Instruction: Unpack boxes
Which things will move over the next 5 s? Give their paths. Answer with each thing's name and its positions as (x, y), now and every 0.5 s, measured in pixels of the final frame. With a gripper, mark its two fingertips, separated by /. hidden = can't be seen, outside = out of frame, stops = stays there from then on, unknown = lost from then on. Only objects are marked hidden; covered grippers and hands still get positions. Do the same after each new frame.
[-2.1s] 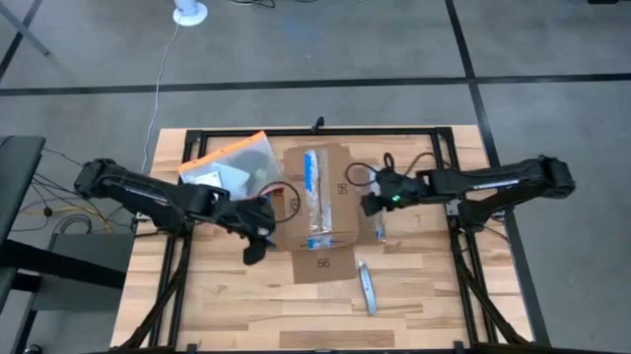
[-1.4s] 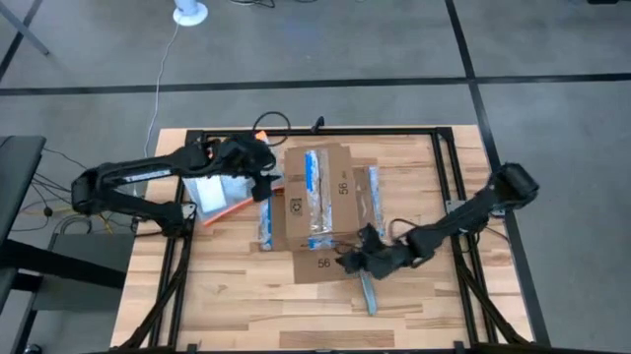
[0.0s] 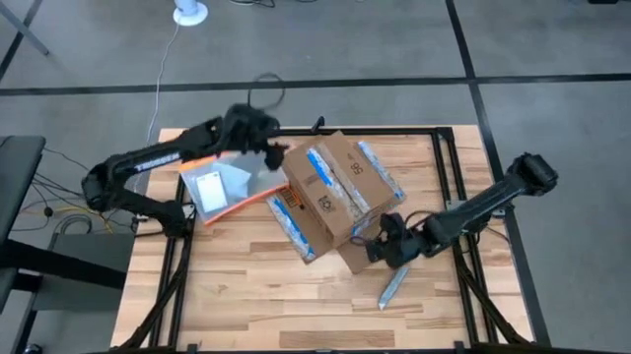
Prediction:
brown cardboard box: (339, 197) (340, 205) (336, 217) (326, 231) stops
silver box cutter: (393, 286) (393, 286) (395, 287) (397, 290) (397, 292) (397, 293) (397, 293) (389, 287) (367, 271) (345, 255) (340, 259)
left gripper: (289, 147)/(288, 148) (295, 180)/(293, 182) (292, 206)/(290, 208) (278, 221)/(277, 223) (276, 224)/(274, 226) (274, 225)/(272, 227) (274, 225)/(272, 227) (281, 225)/(278, 230) (298, 225)/(294, 239) (315, 225)/(310, 247) (325, 228)/(317, 249)
right gripper: (366, 247)/(366, 244) (373, 233)/(373, 230) (375, 229)/(375, 226) (375, 245)/(375, 239) (385, 279)/(385, 260) (386, 296)/(388, 278) (378, 292)/(382, 286) (372, 287)/(376, 281) (362, 278)/(366, 269) (351, 269)/(356, 257) (343, 270)/(349, 259)

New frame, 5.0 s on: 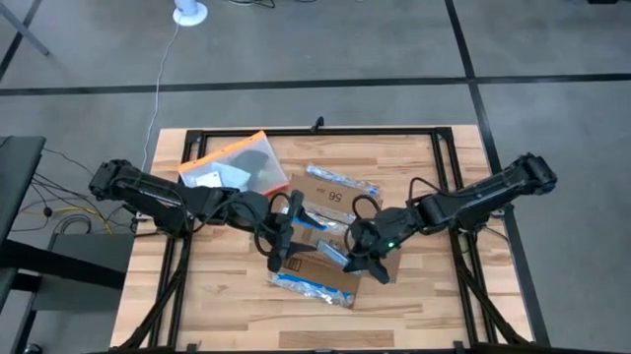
silver box cutter: (340, 259) (334, 259) (335, 264) (334, 260) (335, 260) (336, 260) (334, 264) (331, 287) (334, 304) stops
left gripper: (325, 228)/(317, 249) (325, 248)/(315, 268) (328, 243)/(318, 263) (331, 247)/(322, 267) (332, 250)/(325, 265) (332, 253)/(328, 261) (332, 253)/(330, 257) (324, 255)/(322, 258) (313, 270)/(310, 273) (326, 285)/(318, 291) (338, 301)/(326, 309)
right gripper: (343, 270)/(349, 259) (340, 271)/(346, 260) (340, 275)/(345, 264) (339, 273)/(344, 261) (340, 272)/(345, 261) (341, 272)/(345, 261) (340, 269)/(344, 257) (344, 266)/(344, 255) (357, 282)/(356, 270) (369, 294)/(370, 276) (382, 306)/(384, 282)

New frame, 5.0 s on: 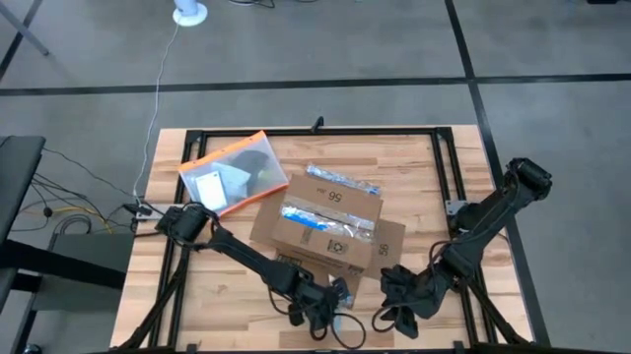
silver box cutter: (334, 305) (338, 305) (338, 305) (355, 277) (355, 270) (355, 263) (355, 256) (353, 251) (351, 247) (350, 253) (350, 252)
left gripper: (338, 301)/(326, 309) (338, 299)/(331, 304) (337, 298)/(330, 304) (345, 270)/(342, 278) (344, 264)/(341, 273) (342, 258)/(340, 268) (341, 252)/(339, 263) (339, 247)/(337, 258) (336, 243)/(334, 253) (334, 251)/(332, 262) (334, 251)/(332, 263)
right gripper: (382, 306)/(384, 282) (387, 311)/(390, 287) (384, 307)/(388, 283) (384, 296)/(385, 282) (375, 285)/(377, 272) (367, 274)/(368, 262) (359, 263)/(360, 252) (356, 257)/(357, 246) (353, 252)/(354, 241) (351, 258)/(352, 247) (350, 256)/(351, 246)

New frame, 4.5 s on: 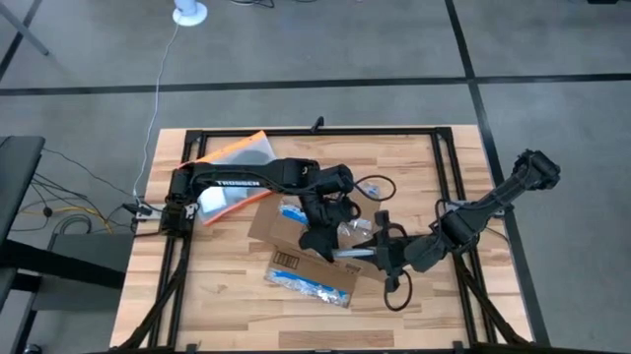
silver box cutter: (350, 253) (350, 252) (350, 252) (348, 245) (346, 233) (347, 236) (346, 233) (342, 229) (345, 226) (347, 226) (356, 221)
left gripper: (334, 251)/(332, 262) (334, 251)/(332, 263) (333, 251)/(331, 264) (333, 244)/(332, 255) (333, 231)/(333, 241) (333, 233)/(331, 242) (330, 230)/(328, 238) (327, 224)/(325, 234) (330, 223)/(329, 233) (332, 223)/(332, 234) (328, 215)/(325, 232)
right gripper: (351, 258)/(352, 247) (350, 256)/(351, 246) (350, 256)/(351, 246) (352, 257)/(353, 243) (353, 254)/(354, 235) (349, 246)/(351, 228) (345, 241)/(349, 223) (350, 241)/(354, 223) (344, 237)/(348, 219) (340, 233)/(343, 219) (352, 228)/(356, 215)

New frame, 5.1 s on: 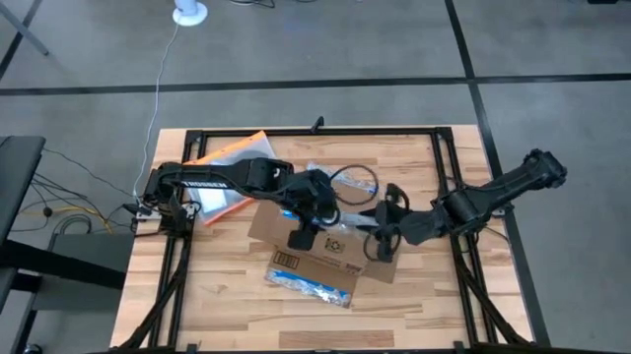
brown cardboard box: (324, 229) (324, 229) (324, 229) (324, 229) (323, 229) (322, 230) (321, 230) (326, 223) (333, 214) (337, 207) (336, 206)
silver box cutter: (358, 220) (379, 225) (401, 230) (400, 232) (398, 233) (397, 234) (396, 236) (393, 244) (391, 253) (397, 246) (406, 230)
left gripper: (327, 213)/(323, 231) (328, 217)/(323, 235) (328, 221)/(322, 238) (329, 222)/(323, 239) (331, 230)/(325, 247) (333, 241)/(326, 256) (335, 251)/(328, 266) (335, 248)/(330, 263) (335, 242)/(332, 257) (329, 236)/(326, 251) (320, 228)/(315, 245)
right gripper: (355, 227)/(359, 213) (377, 232)/(382, 219) (400, 236)/(405, 224) (399, 238)/(404, 226) (396, 240)/(401, 227) (395, 242)/(399, 229) (394, 243)/(398, 231) (394, 251)/(397, 239) (394, 261)/(397, 248) (401, 255)/(404, 243) (411, 239)/(415, 228)

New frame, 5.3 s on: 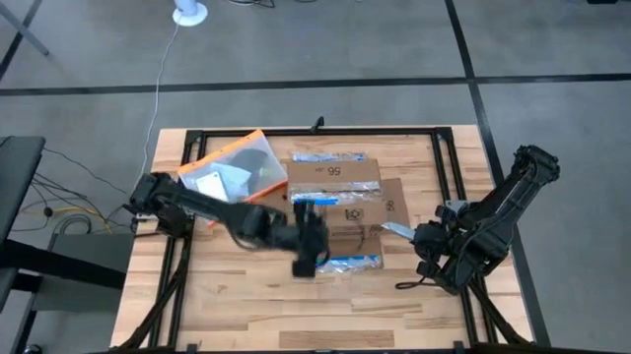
brown cardboard box: (335, 206) (330, 223) (325, 235) (323, 236) (319, 239) (315, 242) (315, 238) (320, 232) (324, 227) stops
silver box cutter: (405, 233) (405, 233) (398, 233) (392, 231) (387, 234) (384, 237) (381, 241) (382, 252) (385, 266) (389, 266) (390, 268)
left gripper: (319, 224)/(315, 243) (321, 234)/(317, 253) (318, 244)/(313, 263) (319, 246)/(313, 265) (317, 252)/(311, 270) (321, 255)/(315, 274) (326, 250)/(321, 269) (327, 246)/(322, 265) (327, 245)/(322, 264) (328, 242)/(323, 261) (324, 221)/(320, 241)
right gripper: (410, 242)/(414, 231) (410, 242)/(414, 231) (399, 239)/(403, 230) (392, 235)/(394, 227) (385, 235)/(387, 229) (381, 235)/(382, 230) (377, 237)/(378, 231) (373, 250)/(375, 244) (372, 265)/(375, 260) (378, 265)/(381, 260) (382, 268)/(384, 262)

